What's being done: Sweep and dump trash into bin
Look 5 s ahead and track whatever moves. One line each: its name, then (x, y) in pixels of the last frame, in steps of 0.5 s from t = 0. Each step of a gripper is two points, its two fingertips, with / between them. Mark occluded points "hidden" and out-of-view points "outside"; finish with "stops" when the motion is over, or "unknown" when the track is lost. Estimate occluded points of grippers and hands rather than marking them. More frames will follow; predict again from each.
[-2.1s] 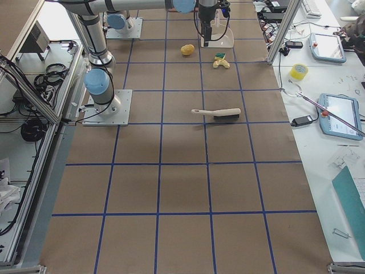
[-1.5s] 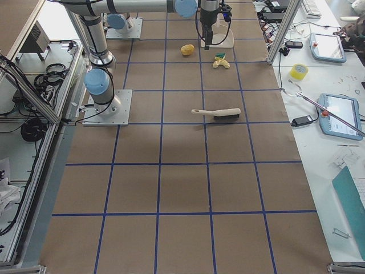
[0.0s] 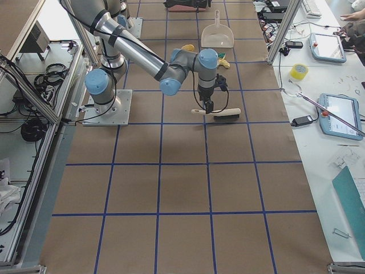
cream hand brush with black bristles: (220, 114) (220, 114) (220, 114) (221, 113) (223, 106) (225, 100) (224, 89) (221, 74) (219, 65) (218, 61) (217, 53)
pale yellow curved food scrap: (221, 63) (221, 63) (221, 63) (221, 63) (221, 63) (221, 63) (221, 63) (221, 63) (221, 62) (220, 58) (220, 50)
green and yellow sponge: (220, 56) (220, 56) (220, 56) (220, 56) (220, 56) (220, 56) (220, 56) (220, 56) (220, 56) (220, 53) (219, 45)
robot's left gripper: (211, 11)/(200, 14) (220, 14)/(207, 15) (223, 18)/(212, 18) (222, 20)/(210, 20) (219, 22)/(212, 22) stops
robot's right gripper: (201, 103)/(206, 115) (198, 106)/(203, 118) (199, 108)/(202, 118) (200, 110)/(202, 116) (202, 111)/(203, 115) (206, 101)/(207, 105) (204, 76)/(204, 80) (200, 67)/(200, 70) (200, 60)/(201, 63) (201, 58)/(201, 61) (200, 45)/(199, 48)

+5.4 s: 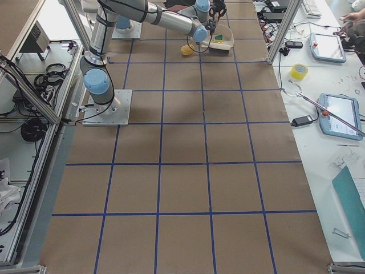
cream hand brush with black bristles: (216, 46) (216, 42) (208, 46) (196, 55) (189, 54) (181, 53) (183, 48) (184, 42) (186, 40) (188, 42) (190, 44)
beige dustpan: (217, 35) (217, 35) (217, 34) (218, 33) (205, 33) (191, 33) stops
yellow potato-shaped lump: (188, 50) (188, 50) (188, 50) (188, 50) (188, 49) (188, 49) (190, 45) (192, 40) (193, 38) stops
pale yellow curved food scrap: (219, 43) (219, 43) (219, 41) (220, 40) (207, 41) (194, 41) stops
green and yellow sponge: (219, 38) (219, 37) (219, 36) (220, 35) (207, 35) (194, 35) (191, 35) (188, 34) stops
robot's left gripper: (218, 23)/(214, 23) (218, 23)/(214, 23) (218, 22)/(214, 22) (218, 21)/(214, 21) (207, 18)/(203, 18) (192, 21)/(188, 21) (188, 25)/(184, 25) (189, 24)/(185, 24) (191, 23)/(187, 23) stops
robot's right gripper: (198, 39)/(198, 43) (199, 32)/(198, 36) (196, 37)/(195, 40) (180, 48)/(179, 50) (168, 50)/(167, 53) (164, 47)/(164, 50) (167, 43)/(166, 46) (168, 37)/(167, 40) (169, 30)/(168, 33) (171, 34)/(171, 37) (174, 39)/(173, 42)

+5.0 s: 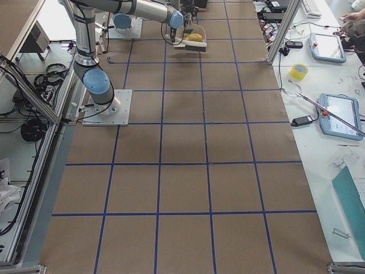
cream hand brush with black bristles: (190, 45) (206, 63) (221, 81) (230, 97) (230, 110) (225, 112) (224, 112) (222, 113) stops
beige dustpan: (190, 35) hidden hidden hidden hidden hidden hidden hidden hidden hidden (222, 26)
robot's left gripper: (192, 22)/(188, 22) (196, 15)/(192, 15) outside outside outside outside outside outside outside outside (226, 13)/(222, 13)
robot's right gripper: (174, 39)/(173, 42) (185, 47)/(185, 50) (203, 70)/(203, 73) (211, 95)/(211, 99) (209, 107)/(209, 110) (204, 108)/(204, 112) (204, 108)/(204, 112) (203, 108)/(204, 113) (205, 104)/(205, 115) (205, 104)/(205, 115) (202, 104)/(202, 116)

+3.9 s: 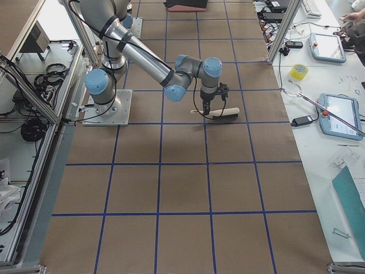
robot's left gripper: outside outside (226, 10)/(222, 10) (224, 18)/(220, 18) (222, 21)/(218, 20) (221, 22)/(216, 22) (223, 20)/(212, 20) (221, 7)/(208, 8) outside/(195, 1) outside outside
robot's right gripper: (205, 104)/(205, 115) (205, 104)/(205, 115) (202, 104)/(203, 116) (202, 103)/(201, 115) (204, 100)/(203, 113) (208, 86)/(208, 100) (209, 58)/(211, 71) (203, 40)/(204, 52) (200, 38)/(202, 50) stops

